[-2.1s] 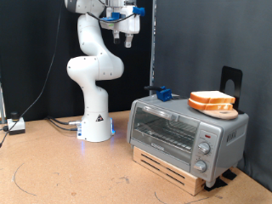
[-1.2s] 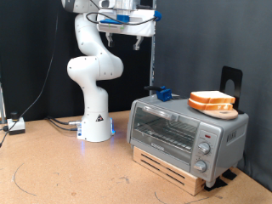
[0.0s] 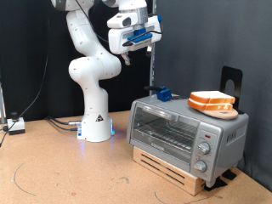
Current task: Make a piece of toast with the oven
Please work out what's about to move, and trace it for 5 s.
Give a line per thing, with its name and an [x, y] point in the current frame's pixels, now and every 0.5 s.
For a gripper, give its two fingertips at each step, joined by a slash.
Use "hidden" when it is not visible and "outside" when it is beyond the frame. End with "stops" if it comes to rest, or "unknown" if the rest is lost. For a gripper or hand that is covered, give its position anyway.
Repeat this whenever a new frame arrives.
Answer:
glass oven door with handle: [162, 133] [162, 133] [162, 133] [162, 133] [162, 133] [161, 133] [160, 135] [158, 136] [155, 140] [148, 153] [141, 170]
gripper: [130, 63]/[148, 56] [139, 70]/[158, 62] [139, 88]/[159, 80] [139, 93]/[156, 83] [137, 99]/[154, 90] [136, 113]/[154, 105] [133, 117]/[151, 109] [123, 119]/[142, 113] [116, 123]/[137, 118] [111, 133]/[133, 129] [105, 149]/[128, 146]

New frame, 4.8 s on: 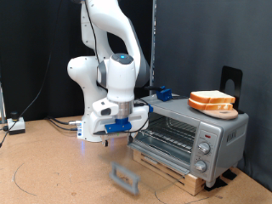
gripper: [107, 145]/[130, 141] [103, 150]/[126, 146] [107, 138]/[128, 128] [112, 117]/[130, 103] [121, 107]/[137, 90] [144, 82]/[147, 64] [150, 72]/[146, 58] [154, 56]/[142, 50] [156, 52]/[143, 48] [163, 70]/[150, 65] [165, 82]/[152, 77]

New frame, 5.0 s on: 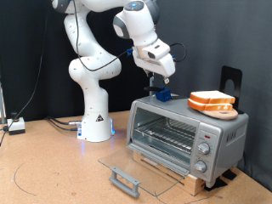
black spatula with blue grip block: [164, 93] [164, 93] [164, 93] [164, 93] [164, 94] [165, 89] [165, 84] [160, 86] [145, 89] [134, 90] [142, 85]
gripper: [165, 82]/[152, 77] [165, 90]/[152, 84] [167, 95]/[154, 89] [171, 97]/[157, 91] [170, 98]/[159, 93] [168, 97]/[161, 94] [168, 85]/[162, 82] [164, 88]/[160, 86] [143, 93]/[141, 89] [133, 93]/[131, 90] [141, 88]/[138, 86]

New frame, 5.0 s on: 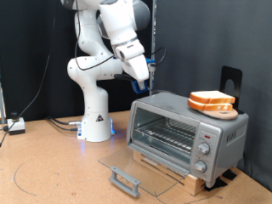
black spatula with blue grip block: [142, 85] [145, 89] [154, 91] [160, 93] [166, 94] [172, 94] [179, 93] [184, 92] [188, 93] [186, 92] [173, 92]
slice of bread: [212, 97] [212, 97] [212, 97] [212, 97] [212, 97] [213, 97] [213, 96] [214, 96] [218, 95] [217, 93] [205, 93]
gripper: [141, 88]/[138, 86] [145, 92]/[141, 90] [153, 94]/[150, 91] [161, 96]/[157, 93] [164, 97]/[160, 94] [169, 97]/[165, 94] [179, 96]/[174, 93] [184, 94]/[179, 91] [188, 95]/[184, 93] [187, 96]/[183, 93] [178, 93]/[174, 91]

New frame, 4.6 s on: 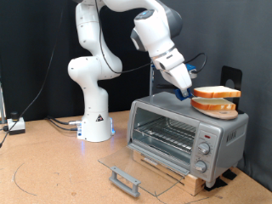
black spatula with blue grip block: [185, 92] [170, 93] [156, 93] [140, 94] [120, 94] [106, 98] [92, 103] [89, 125] [107, 131] [126, 132] [132, 130]
slice of bread: [216, 92] [202, 93] [187, 93] [172, 93] [152, 92] [138, 98] [125, 103] [121, 127] [136, 132] [155, 133] [162, 132]
gripper: [185, 95]/[181, 93] [177, 94]/[173, 91] [156, 97]/[152, 94] [143, 98]/[139, 95] [120, 98]/[117, 94] [93, 98]/[91, 95] [88, 103]/[86, 99] [87, 128]/[86, 123] [104, 136]/[101, 131] [126, 136]/[121, 132] [141, 133]/[134, 130]

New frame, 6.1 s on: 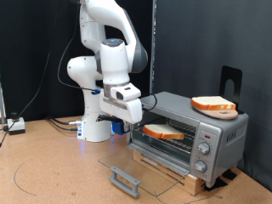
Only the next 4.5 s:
black spatula with blue grip block: [126, 127] [128, 127] [142, 125] [134, 127] [117, 129] [115, 127] [119, 105] [132, 99] [145, 93] [158, 88]
slice of bread: [163, 132] [164, 131] [173, 128] [173, 129] stops
gripper: [125, 130]/[118, 127] [126, 130]/[120, 127] [142, 127]/[135, 124] [139, 129]/[132, 125] [117, 133]/[111, 129] [114, 130]/[109, 126] [120, 108]/[114, 106] [121, 99]/[115, 97] [147, 93]/[140, 92] [163, 90]/[155, 89]

